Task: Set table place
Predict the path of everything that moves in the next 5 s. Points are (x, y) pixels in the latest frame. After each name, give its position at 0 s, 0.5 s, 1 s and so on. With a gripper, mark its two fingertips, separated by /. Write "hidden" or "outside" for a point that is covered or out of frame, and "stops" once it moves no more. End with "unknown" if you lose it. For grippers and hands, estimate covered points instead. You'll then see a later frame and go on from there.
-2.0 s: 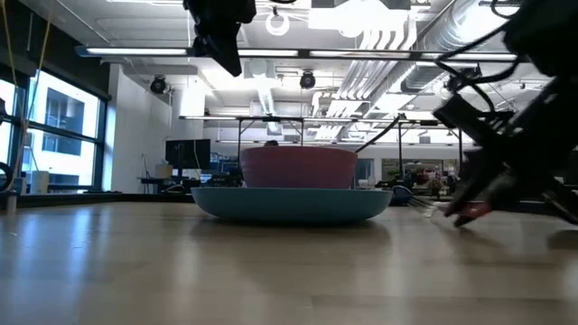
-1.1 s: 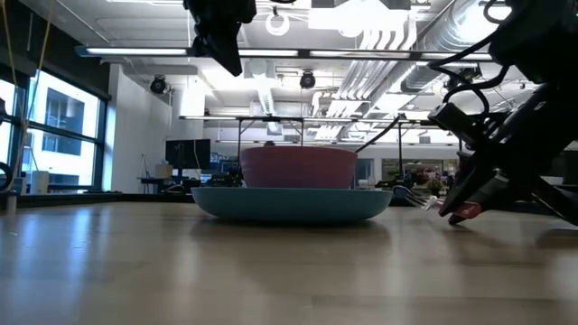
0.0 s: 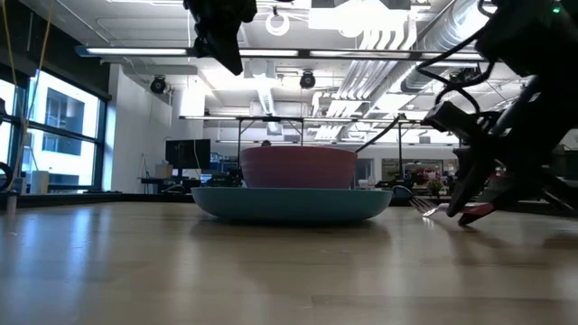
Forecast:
fork with red handle: (453, 209) (458, 202) (463, 203) (482, 209) (484, 209) (486, 205) (472, 213) (475, 217) (480, 217) (480, 217) (472, 217)
robot's left gripper: (237, 76)/(239, 74) (238, 75)/(239, 73) (238, 75)/(240, 73) (245, 71)/(247, 70) stops
robot's right gripper: (456, 222)/(466, 228) (460, 210)/(471, 215) (467, 213)/(478, 218) (488, 223)/(499, 227) (499, 226)/(510, 229) (496, 211)/(506, 213) (487, 233)/(497, 234) (467, 215)/(489, 217) (454, 177)/(469, 177) (521, 214)/(521, 214) (513, 226)/(513, 226)

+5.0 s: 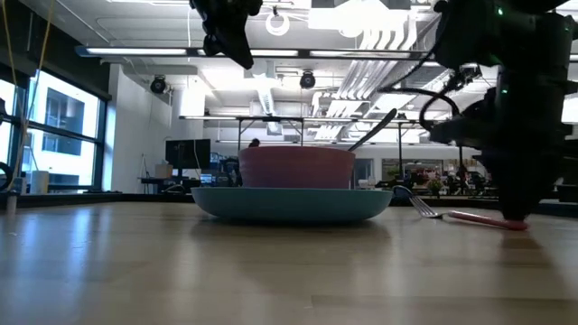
fork with red handle: (472, 217) (469, 217) (468, 217) (467, 217) (459, 216) (438, 216) stops
robot's left gripper: (248, 70)/(250, 68) (247, 70)/(249, 68) (240, 73)/(242, 72) (238, 75)/(239, 73) (238, 75)/(239, 73) (238, 74)/(239, 73) (234, 77)/(235, 75) (231, 68)/(231, 67) (185, 69)/(185, 69) (171, 86)/(171, 86) (166, 104)/(166, 104)
robot's right gripper: (513, 226)/(513, 226) (511, 225)/(511, 225) (503, 219)/(503, 219) (458, 221)/(458, 221) (454, 221)/(454, 221) (436, 212)/(436, 212) (442, 202)/(442, 202) (434, 87)/(434, 87) (454, 18)/(454, 18) (458, 49)/(458, 49) (456, 72)/(456, 72)

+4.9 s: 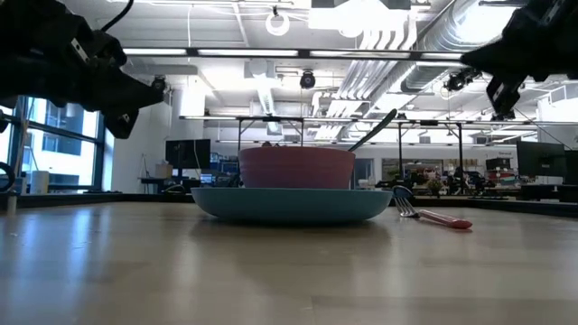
robot's left gripper: (168, 100)/(168, 100) (167, 104)/(167, 104) (165, 113)/(165, 113) (154, 77)/(154, 77) (147, 66)/(147, 66) (147, 71)/(147, 71) stops
robot's right gripper: (460, 58)/(460, 58) (453, 80)/(453, 80) stops

